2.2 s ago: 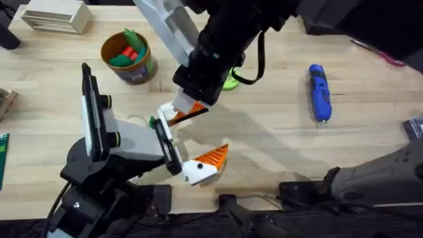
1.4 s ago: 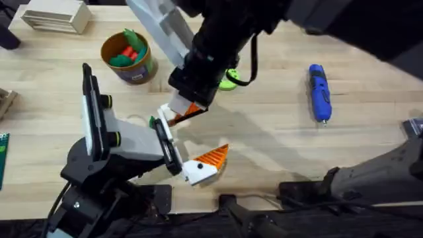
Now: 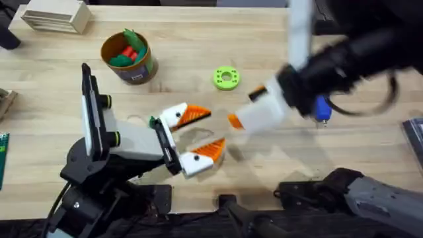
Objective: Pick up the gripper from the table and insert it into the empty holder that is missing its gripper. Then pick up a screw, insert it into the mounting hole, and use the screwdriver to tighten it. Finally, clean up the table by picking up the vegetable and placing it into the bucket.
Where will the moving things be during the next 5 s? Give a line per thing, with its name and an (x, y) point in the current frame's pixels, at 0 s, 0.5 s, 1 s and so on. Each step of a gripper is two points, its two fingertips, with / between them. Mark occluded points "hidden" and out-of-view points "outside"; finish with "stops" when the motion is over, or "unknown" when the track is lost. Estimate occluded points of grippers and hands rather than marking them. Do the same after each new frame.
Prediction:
blue electric screwdriver: (320, 94) (320, 94) (320, 94) (320, 94) (320, 94) (340, 79) (338, 59) (267, 51) (174, 58) (171, 62) (169, 63)
small black screw: (178, 114) (182, 125) (183, 128) (183, 128) (183, 128) (183, 128) (183, 128) (183, 128) hidden hidden (183, 128)
left gripper: (211, 114)/(225, 138) (216, 122)/(219, 128) stops
right gripper: (230, 117)/(252, 95) (250, 114)/(273, 97) (300, 80)/(336, 78) (304, 81)/(346, 77) (304, 84)/(330, 81) (328, 64)/(350, 62) (338, 32)/(356, 34) (269, 20)/(283, 14) (155, 44)/(172, 18) (151, 49)/(168, 21) (147, 51)/(165, 22)

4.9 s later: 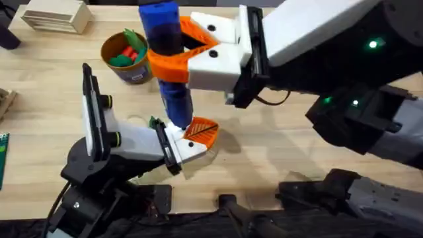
blue electric screwdriver: (169, 65) (169, 57) (187, 44) (227, 46) (246, 65) hidden hidden hidden hidden hidden hidden
green toy vegetable: (157, 134) (157, 134) (157, 134) (157, 134) (157, 134) hidden hidden hidden (160, 134) (157, 115) (124, 41)
small black screw: (183, 128) (183, 128) (183, 128) (183, 128) (181, 124) (177, 114) (173, 106) hidden hidden hidden hidden
left gripper: (217, 124)/(218, 126) (217, 124)/(218, 126) (217, 124)/(218, 126) (217, 124)/(218, 126) (215, 120)/(220, 128) (210, 111)/(224, 135) (198, 107)/(224, 139) (160, 120)/(202, 132) (145, 129)/(184, 129) (150, 113)/(165, 113) (116, 38)/(130, 36)
right gripper: (147, 53)/(165, 24) (148, 43)/(166, 15) (168, 28)/(185, 7) (218, 28)/(237, 17) (248, 45)/(267, 39) (242, 43)/(255, 39) (236, 42)/(243, 40) (231, 44)/(237, 41) (228, 45)/(234, 42) stops

